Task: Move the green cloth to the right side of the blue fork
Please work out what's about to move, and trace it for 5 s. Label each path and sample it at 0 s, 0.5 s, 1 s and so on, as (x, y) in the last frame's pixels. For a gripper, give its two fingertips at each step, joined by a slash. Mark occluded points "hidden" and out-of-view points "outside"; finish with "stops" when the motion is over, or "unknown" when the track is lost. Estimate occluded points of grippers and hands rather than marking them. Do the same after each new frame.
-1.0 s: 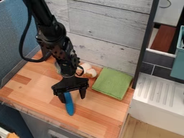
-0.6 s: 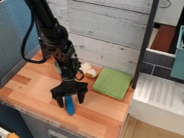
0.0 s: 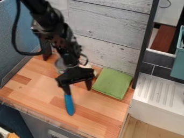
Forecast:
green cloth: (112, 83) (112, 83) (112, 83) (112, 85) (111, 86) (108, 94) (103, 105) (97, 113) (83, 106) (71, 101) (69, 101)
blue-handled fork: (68, 98) (68, 98) (68, 98) (68, 98) (68, 98) (68, 98) (68, 98) (67, 97) (62, 95) (53, 93) (51, 94)
black robot gripper: (69, 95)/(89, 90) (92, 82)/(112, 79) (108, 77)/(126, 76) (107, 81)/(125, 81) (106, 85)/(123, 86) (102, 93)/(120, 95) (97, 103)/(115, 106) (90, 111)/(109, 113) (77, 104)/(94, 104) (64, 101)/(82, 98) (62, 101)/(80, 98)

